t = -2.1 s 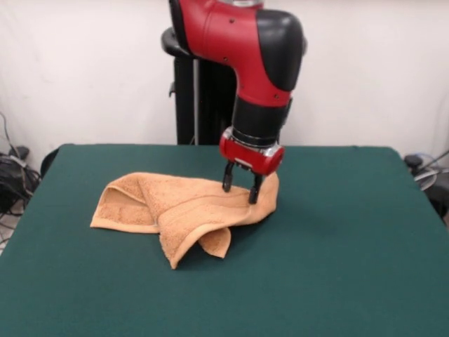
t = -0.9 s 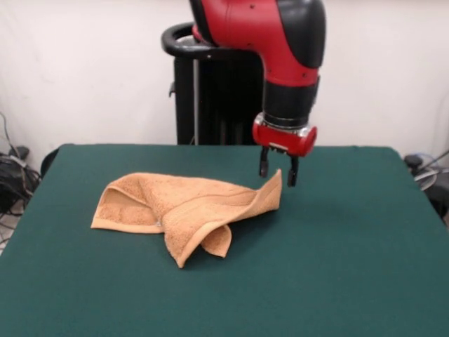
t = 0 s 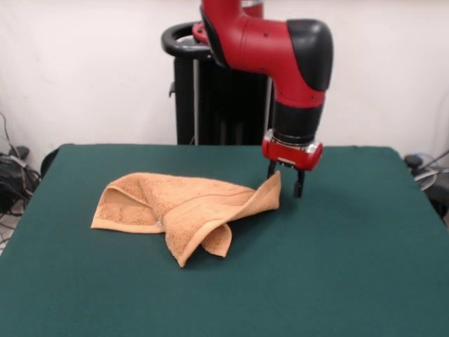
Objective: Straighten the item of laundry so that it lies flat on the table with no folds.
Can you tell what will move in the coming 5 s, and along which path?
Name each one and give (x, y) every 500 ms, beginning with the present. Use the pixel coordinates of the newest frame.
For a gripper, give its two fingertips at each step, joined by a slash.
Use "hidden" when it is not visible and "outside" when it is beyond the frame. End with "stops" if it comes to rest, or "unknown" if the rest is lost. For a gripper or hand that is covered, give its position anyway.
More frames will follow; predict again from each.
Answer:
orange towel: (184, 207) (186, 206) (189, 205) (198, 201) (235, 188) (242, 185) (260, 179) (282, 169) (293, 158) (319, 136) (350, 114)
gripper: (296, 193)/(278, 187) (287, 194)/(279, 192) (286, 193)/(286, 193) (292, 189)/(292, 189) (326, 143)/(326, 143) (320, 124)/(320, 124) (318, 109)/(318, 109) (329, 67)/(329, 67) (330, 55)/(330, 55) (351, 30)/(351, 30) outside

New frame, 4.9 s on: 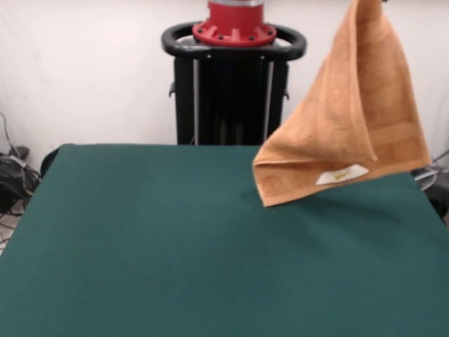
orange towel: (349, 114) (355, 112) (371, 103) (387, 97) (367, 113) (319, 149) (278, 193) (263, 211) (268, 209) (306, 183) (358, 197)
gripper: outside outside outside outside outside (346, 56)/(346, 56) (307, 114)/(307, 114) (288, 144)/(288, 144) (300, 141)/(300, 141) (369, 118)/(369, 118) (424, 109)/(424, 109)

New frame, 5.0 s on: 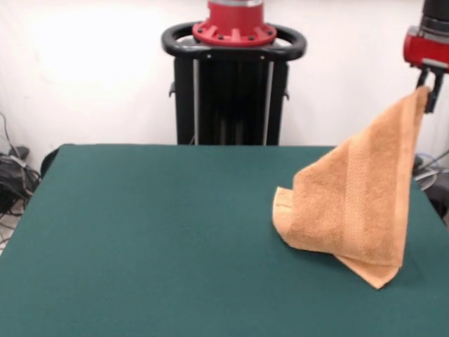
orange towel: (358, 197) (371, 190) (394, 173) (402, 168) (415, 164) (431, 163) (437, 167) (440, 165) (445, 152) (443, 167) (446, 212)
gripper: (424, 109)/(424, 109) (430, 102)/(430, 102) outside outside outside outside outside outside outside outside outside

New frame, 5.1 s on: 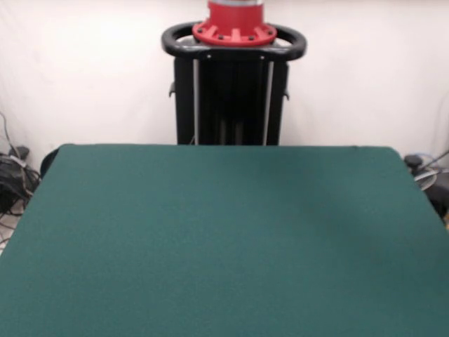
orange towel: (448, 222) (443, 191) (426, 183) (391, 196) (379, 208) (372, 216) (358, 217) (335, 218) (321, 218) (310, 220) (302, 227)
gripper: outside outside (432, 105)/(432, 105) (380, 101)/(380, 101) (364, 116)/(364, 116) (351, 136)/(351, 136) (308, 149)/(308, 149) (270, 154)/(270, 154) (251, 156)/(251, 156) (240, 160)/(240, 160) (246, 165)/(228, 156)

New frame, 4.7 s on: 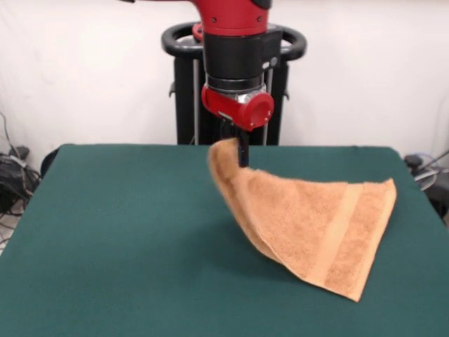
orange towel: (307, 222) (300, 231) stops
gripper: (240, 162)/(236, 159) (247, 165)/(229, 156) (272, 163)/(252, 156) (349, 166)/(325, 159) (373, 197)/(348, 190) (353, 226)/(329, 217) (340, 238)/(317, 227) (344, 259)/(322, 249) (348, 264)/(325, 254) (347, 264)/(325, 254) (342, 258)/(342, 258)

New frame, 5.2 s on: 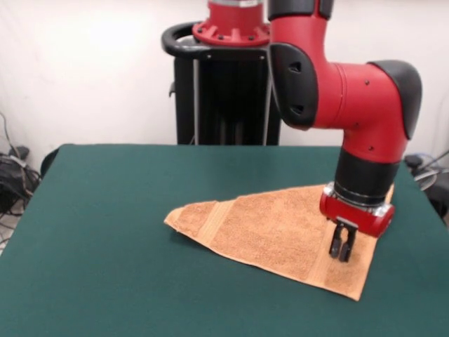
gripper: (339, 257)/(339, 257) (341, 258)/(341, 258) (348, 267)/(326, 255) (348, 268)/(326, 257) (348, 269)/(327, 257) (347, 270)/(334, 263) (343, 269)/(343, 269) (343, 269)/(343, 269) (337, 267)/(337, 267) (338, 254)/(338, 254) (354, 246)/(354, 246)

